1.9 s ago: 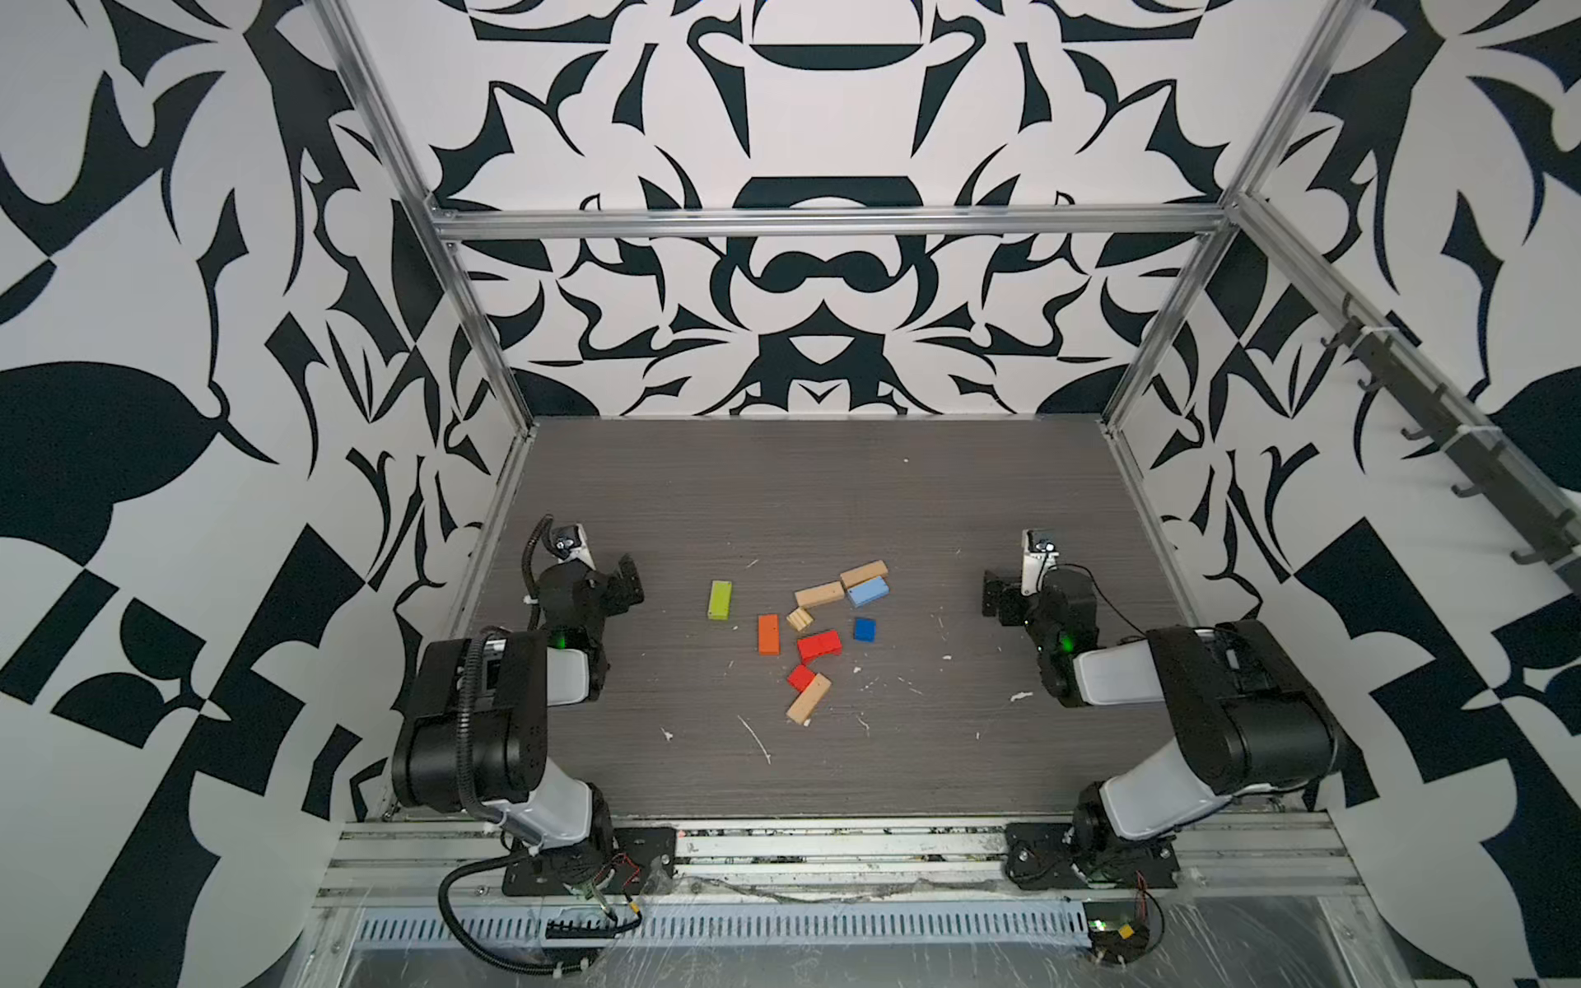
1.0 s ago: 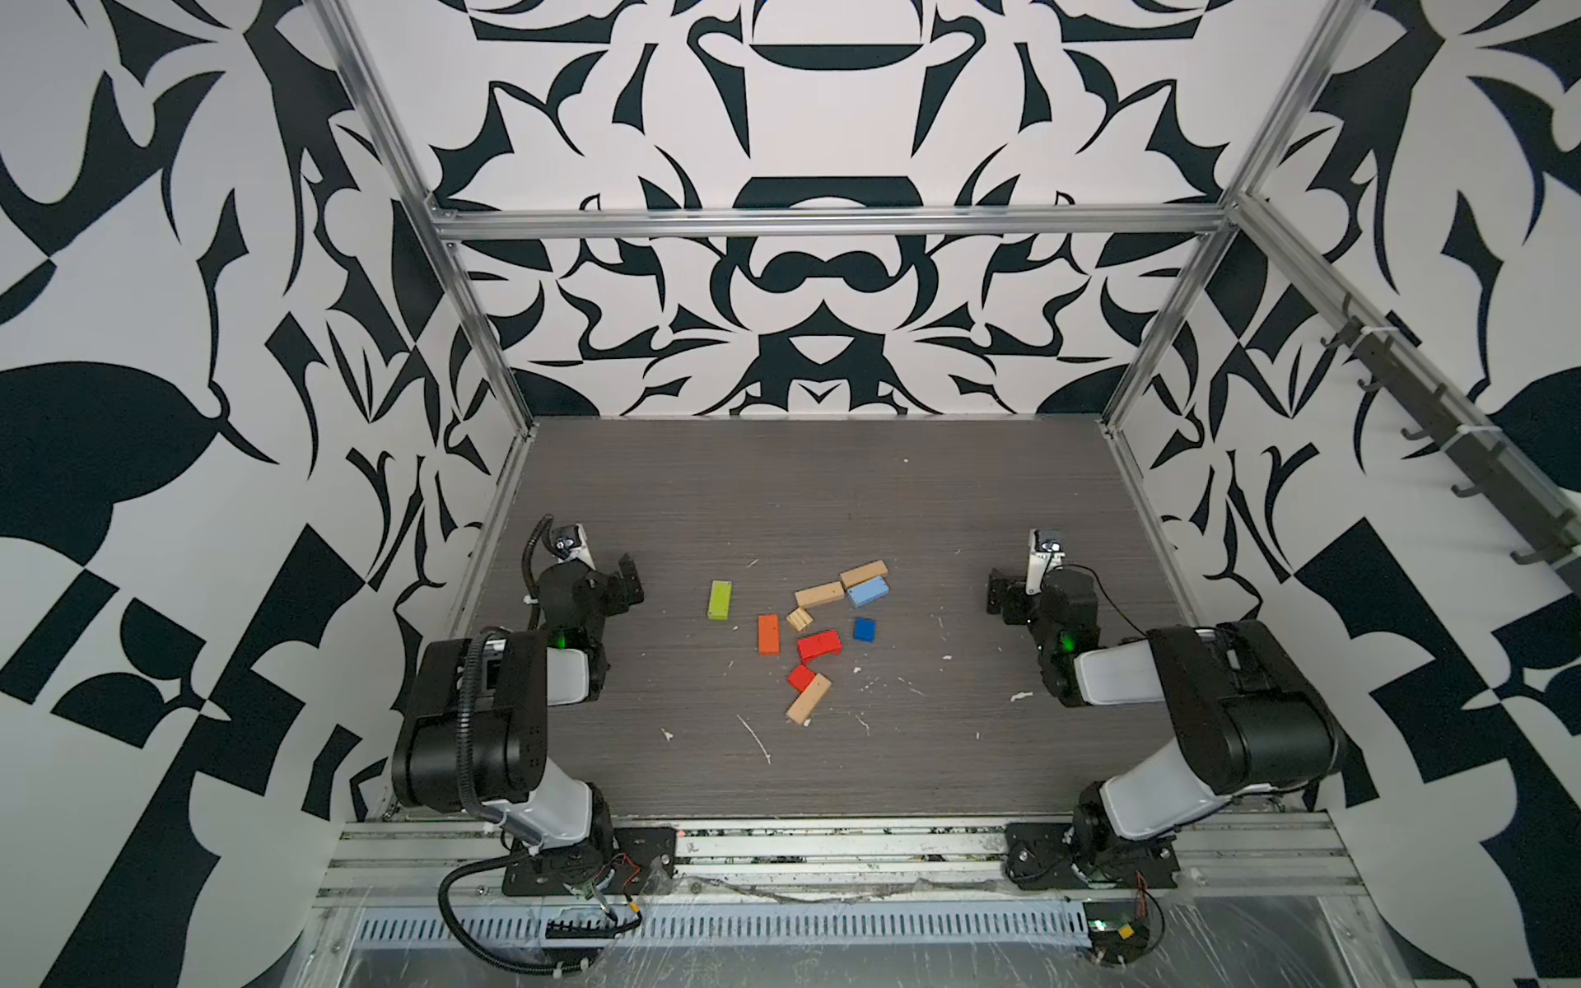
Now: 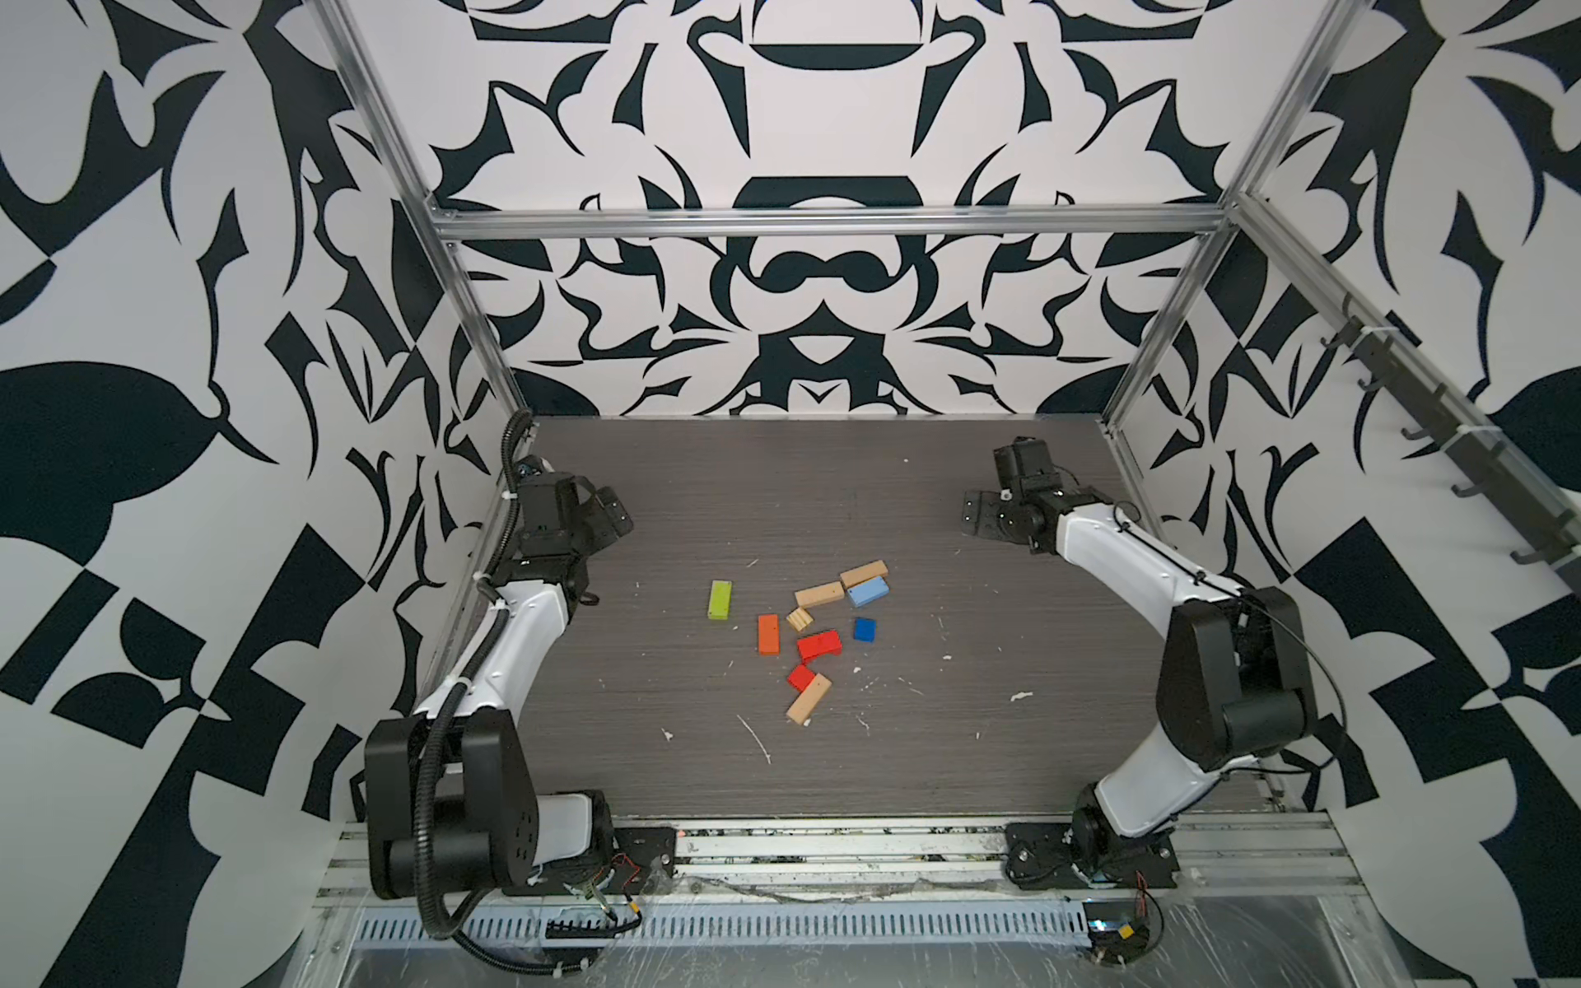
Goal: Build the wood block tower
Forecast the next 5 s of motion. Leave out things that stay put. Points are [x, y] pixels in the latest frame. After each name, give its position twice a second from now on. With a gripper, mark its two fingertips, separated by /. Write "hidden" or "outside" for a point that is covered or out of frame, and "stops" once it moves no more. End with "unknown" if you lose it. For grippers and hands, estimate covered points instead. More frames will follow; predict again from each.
light blue block: [867, 590] [867, 590] [867, 590] hidden hidden hidden hidden hidden hidden hidden [926, 645]
robot's left gripper: [555, 532]/[614, 501] [649, 556]/[706, 540] [663, 572]/[716, 559] [670, 579]/[721, 563] [678, 580]/[729, 566] [687, 587]/[738, 573] [697, 594]/[749, 580] [711, 584]/[762, 570] [722, 584]/[773, 571] stops
robot's right gripper: [972, 517]/[1033, 527] [908, 543]/[962, 543] [874, 571]/[923, 560] [854, 600]/[899, 582] [846, 605]/[889, 585] [848, 603]/[884, 585] [852, 600]/[884, 585] [877, 612]/[913, 602] [897, 639]/[936, 630] [897, 653]/[952, 641] [860, 599]/[915, 587]

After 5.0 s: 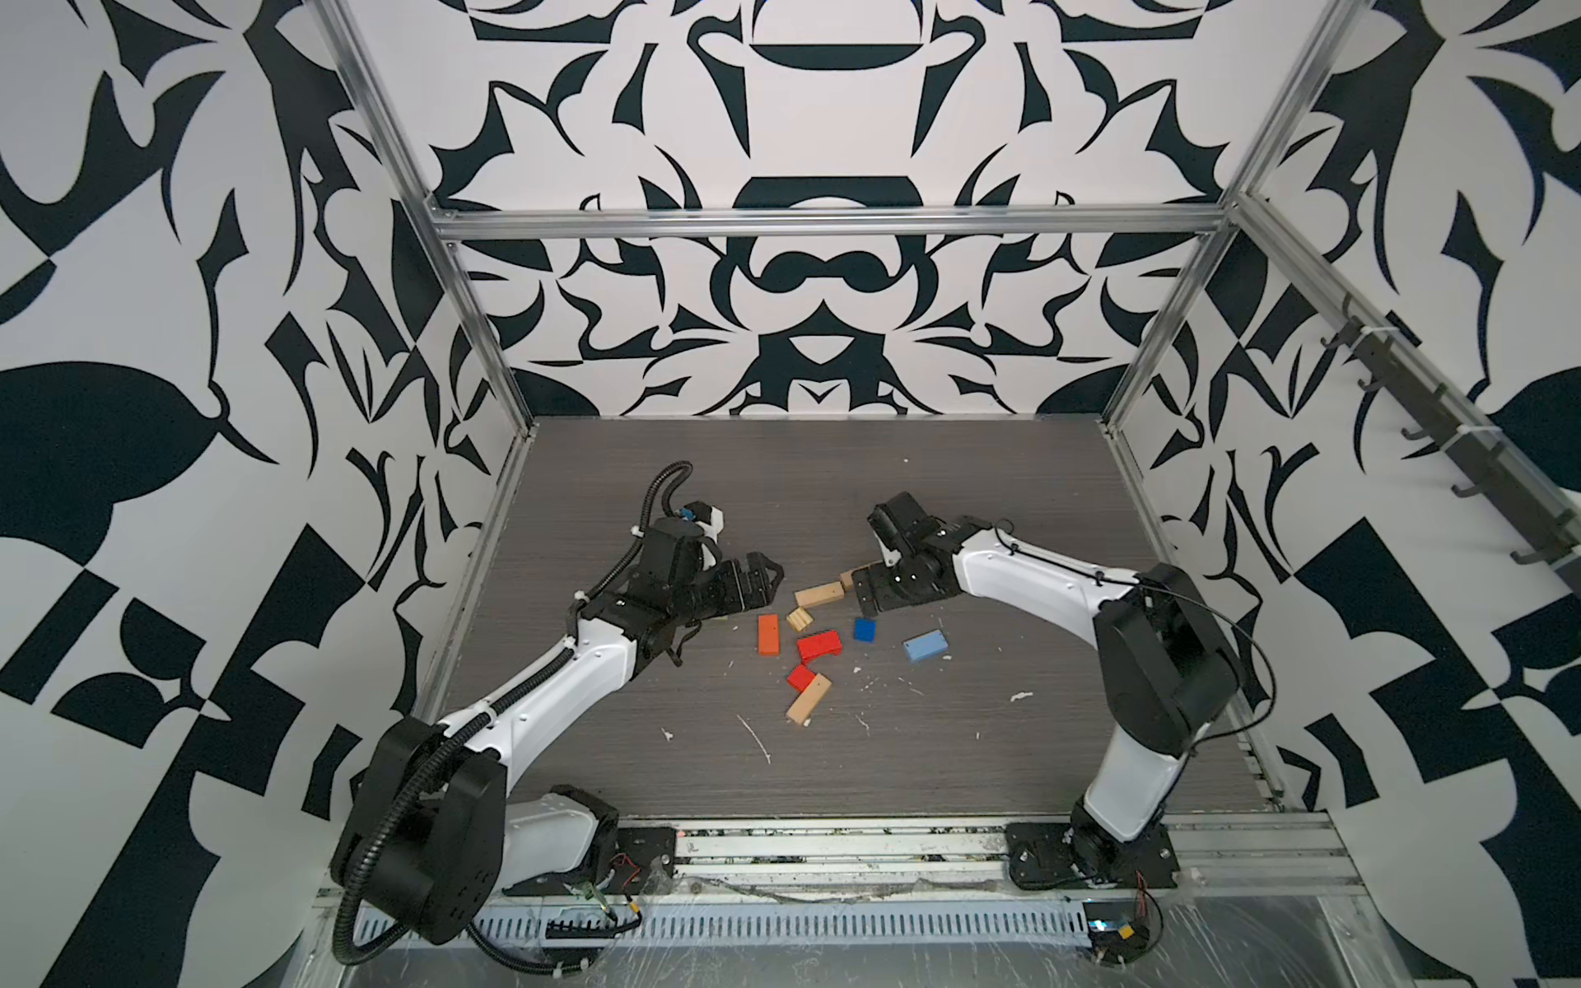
robot's right gripper: [862, 601]/[918, 590] [838, 582]/[888, 569] [842, 576]/[889, 567] [845, 571]/[888, 564] [845, 571]/[893, 566] [848, 574]/[894, 569] [854, 576]/[895, 572] [860, 572]/[901, 571] [862, 570]/[907, 571] [861, 570]/[909, 571] [855, 560]/[911, 559]

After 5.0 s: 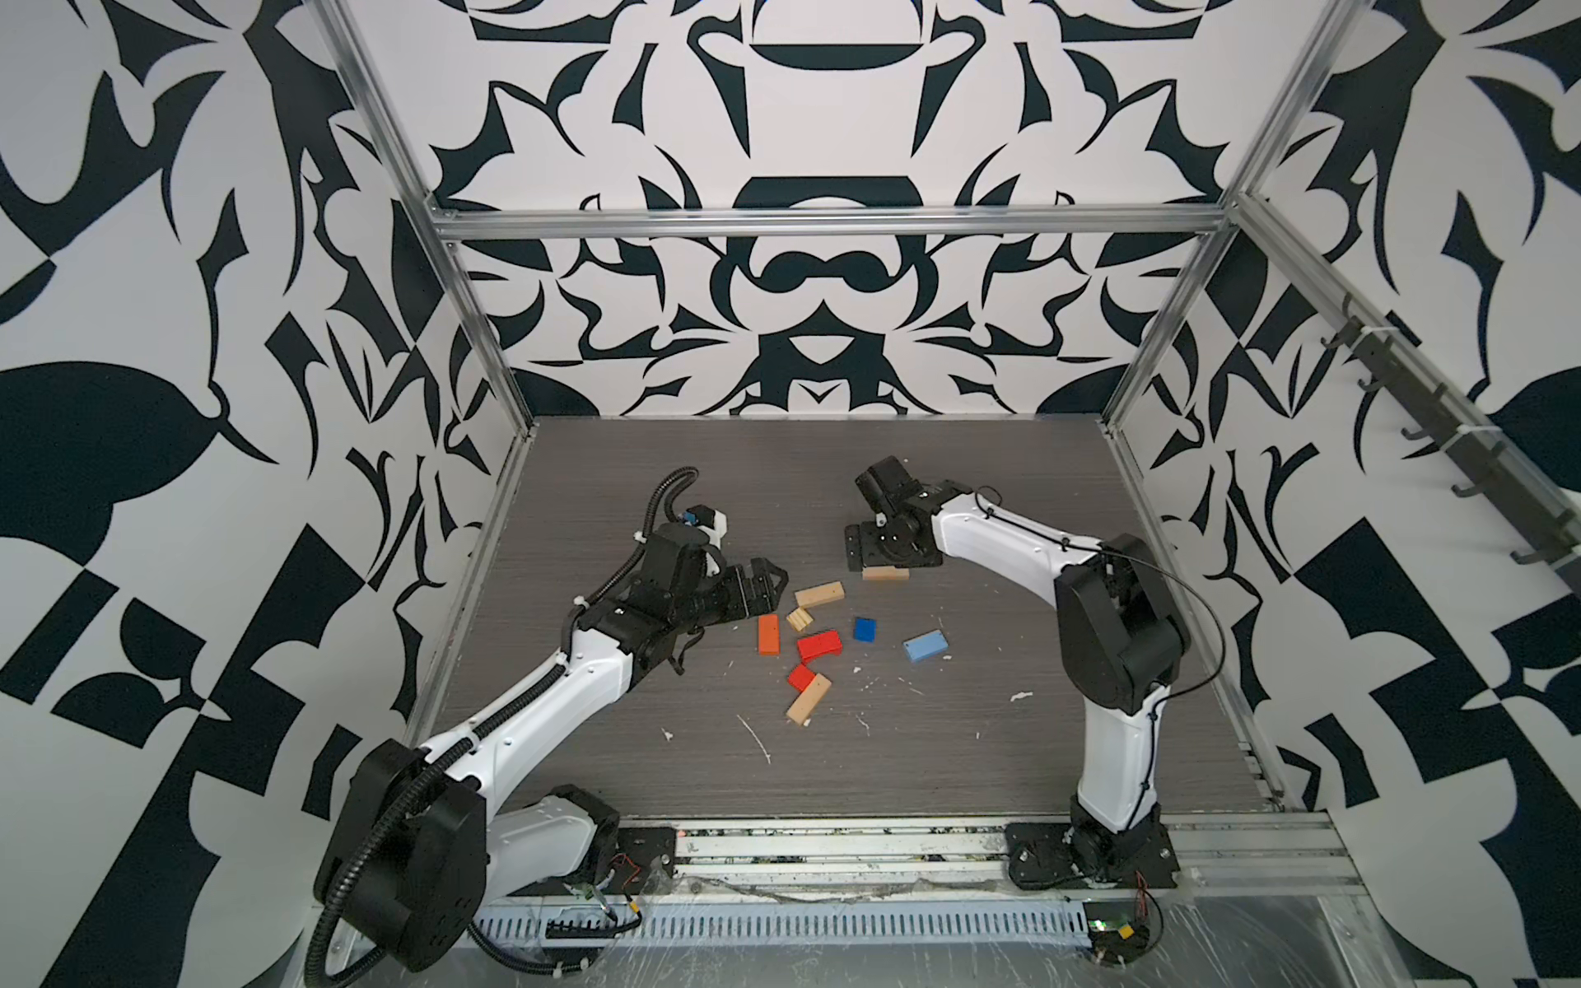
robot's right gripper: [854, 558]/[909, 556] [805, 590]/[857, 578] [793, 598]/[843, 585] [794, 597]/[841, 585] [796, 598]/[842, 586] [798, 600]/[845, 588] [805, 598]/[847, 588] [817, 590]/[859, 583] [851, 601]/[893, 598] [872, 602]/[914, 602] [867, 602]/[921, 602]

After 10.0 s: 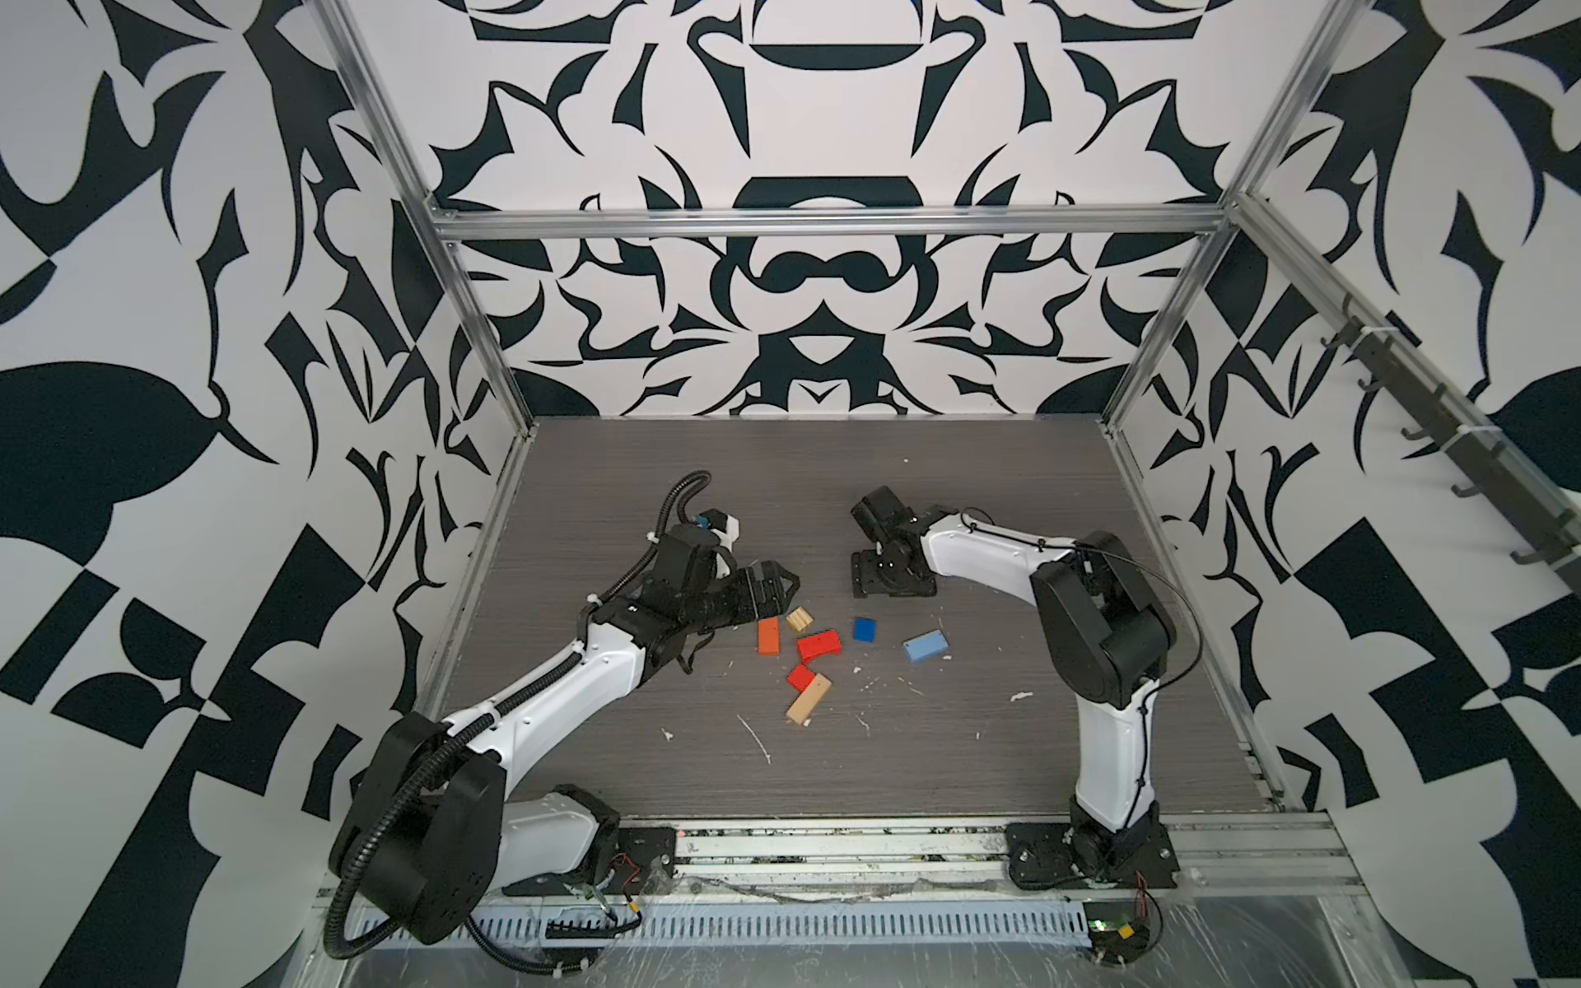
robot's left gripper: [747, 595]/[799, 583] [747, 595]/[799, 583] [747, 596]/[798, 584] [747, 591]/[799, 578] [741, 585]/[792, 568] [738, 588]/[788, 569] [730, 589]/[780, 569] stops
robot's right gripper: [862, 587]/[908, 587] [859, 587]/[912, 587] [855, 580]/[912, 573] [841, 625]/[891, 596] [823, 681]/[864, 639] [804, 718]/[841, 669] [795, 722]/[832, 674] [788, 718]/[829, 673] [784, 721]/[829, 681] [790, 712]/[830, 679] [792, 711]/[829, 680]

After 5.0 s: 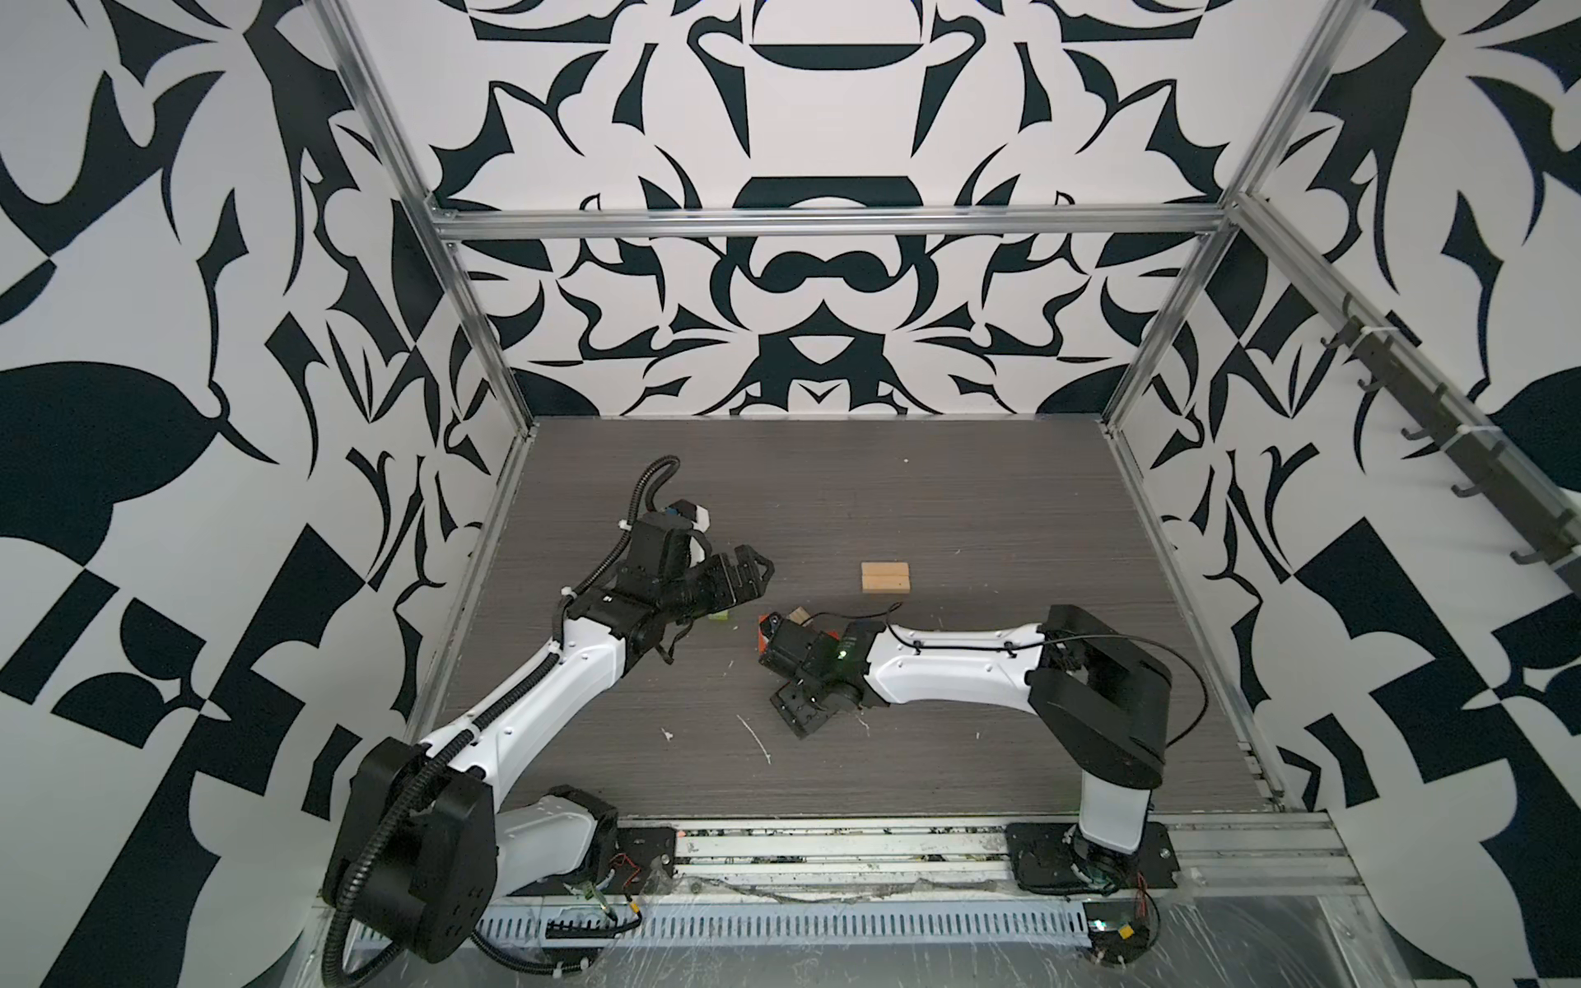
robot's right gripper: [792, 711]/[829, 680] [809, 696]/[847, 669] [842, 648]/[884, 630] [865, 626]/[908, 618] [866, 609]/[909, 607] stops

